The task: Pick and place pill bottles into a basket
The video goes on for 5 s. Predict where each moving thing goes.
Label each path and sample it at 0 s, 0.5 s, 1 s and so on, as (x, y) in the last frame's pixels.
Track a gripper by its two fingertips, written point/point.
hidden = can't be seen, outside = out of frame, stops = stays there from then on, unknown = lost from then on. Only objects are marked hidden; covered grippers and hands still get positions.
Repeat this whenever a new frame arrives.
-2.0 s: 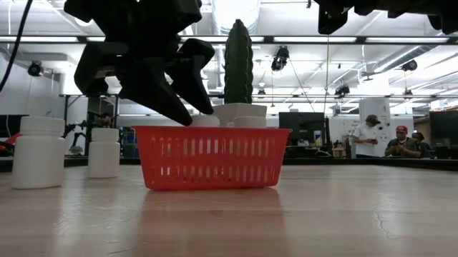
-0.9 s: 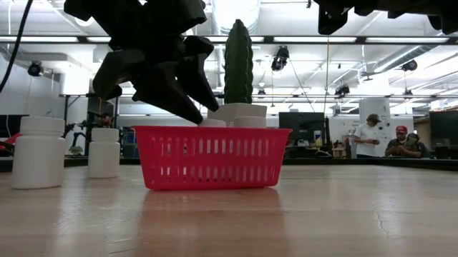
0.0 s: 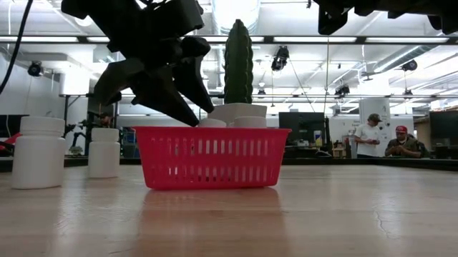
robot's left gripper: (210, 110)/(198, 122) (199, 92)/(184, 102) (154, 88)/(135, 95) (131, 85)/(110, 90) (126, 103)/(107, 109) (125, 114)/(105, 118) (123, 135)/(104, 140) (124, 140)/(105, 145) stops
robot's right gripper: outside outside outside outside outside outside outside outside (329, 15)/(329, 15) (323, 53)/(323, 53) (347, 79)/(347, 79)

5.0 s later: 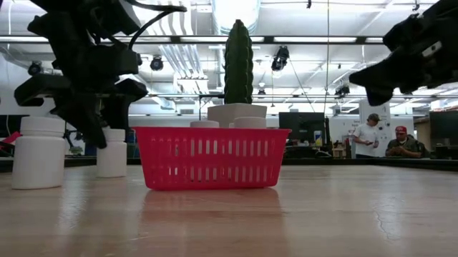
white pill bottle: (112, 153) (112, 153) (114, 153) (121, 136) (131, 109) (133, 69) (150, 85) (167, 102) (167, 115) (167, 124) (171, 141)
white pill bottle: (249, 151) (249, 151) (249, 151) (249, 151) (249, 151) (249, 151) (249, 151) (248, 151) (246, 151) (242, 151) (238, 151)
red plastic basket: (211, 158) (211, 158) (211, 158) (211, 158) (211, 158) (211, 158) (211, 158) (210, 158) (207, 158) (202, 158) (199, 158)
robot's left gripper: (127, 139)/(108, 144) (127, 139)/(108, 144) (128, 139)/(111, 143) (124, 137)/(110, 141) (141, 101)/(125, 102) (145, 59)/(125, 58) (164, 72)/(143, 73) (180, 92)/(161, 95) (181, 97)/(162, 100) (182, 104)/(164, 107) (183, 127)/(162, 132)
robot's right gripper: (347, 79)/(347, 79) (360, 82)/(360, 82) (360, 82)/(360, 82) stops

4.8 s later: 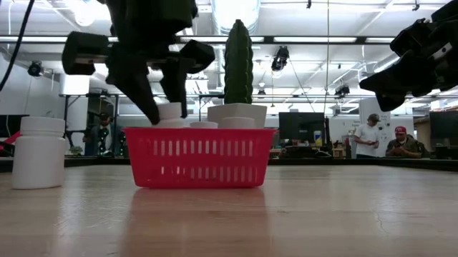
white pill bottle: (169, 134) (175, 152) stops
white pill bottle: (39, 153) (39, 153) (39, 153) (39, 153) (39, 153) (39, 154) (37, 158) (36, 161) (42, 165) (51, 167) (46, 167)
robot's left gripper: (181, 117)/(162, 121) (190, 130)/(167, 138) (194, 126)/(172, 135) (201, 113)/(181, 122) (188, 81)/(165, 89) (131, 89)/(95, 93) (93, 108)/(51, 109) (75, 124)/(28, 124) (73, 125)/(26, 125) (74, 141)/(29, 146) (74, 147)/(28, 151)

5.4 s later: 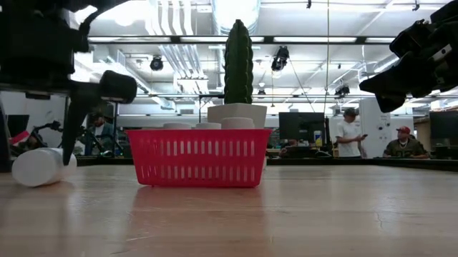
white pill bottle: (44, 167) (38, 167) (43, 158) (75, 120) (109, 70) (127, 37) (132, 23) (127, 45) (122, 45) (121, 43) (120, 41)
robot's left gripper: (64, 162)/(12, 166) (63, 174)/(12, 179) (56, 174)/(19, 178) (96, 122)/(64, 126) (145, 37)/(122, 35) outside outside (146, 17)/(128, 11) (141, 18)/(123, 11) (136, 25)/(118, 17) (132, 13)/(112, 4)

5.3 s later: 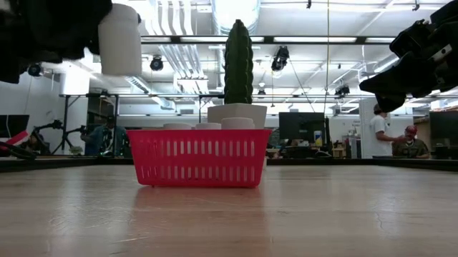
white pill bottle: (119, 40) (127, 52) (135, 64) (147, 79) (156, 93) (159, 106) (159, 117) (159, 120) (160, 126) (166, 147) (167, 151)
robot's left gripper: (136, 12)/(117, 3) (140, 23)/(120, 15) (149, 38)/(132, 32) (161, 47)/(146, 43) (172, 62)/(159, 59) (177, 80)/(164, 79) (175, 91)/(162, 91) (176, 93)/(164, 92) (177, 96)/(162, 94) (176, 97)/(161, 96) (174, 86)/(159, 83)

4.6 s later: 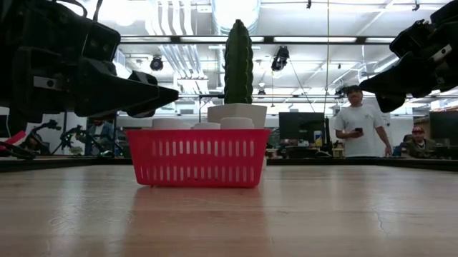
robot's left gripper: (175, 97)/(160, 96) (172, 82)/(157, 78) (142, 47)/(122, 40) (116, 40)/(86, 37) (98, 26)/(47, 24) (38, 39)/outside outside outside outside outside outside

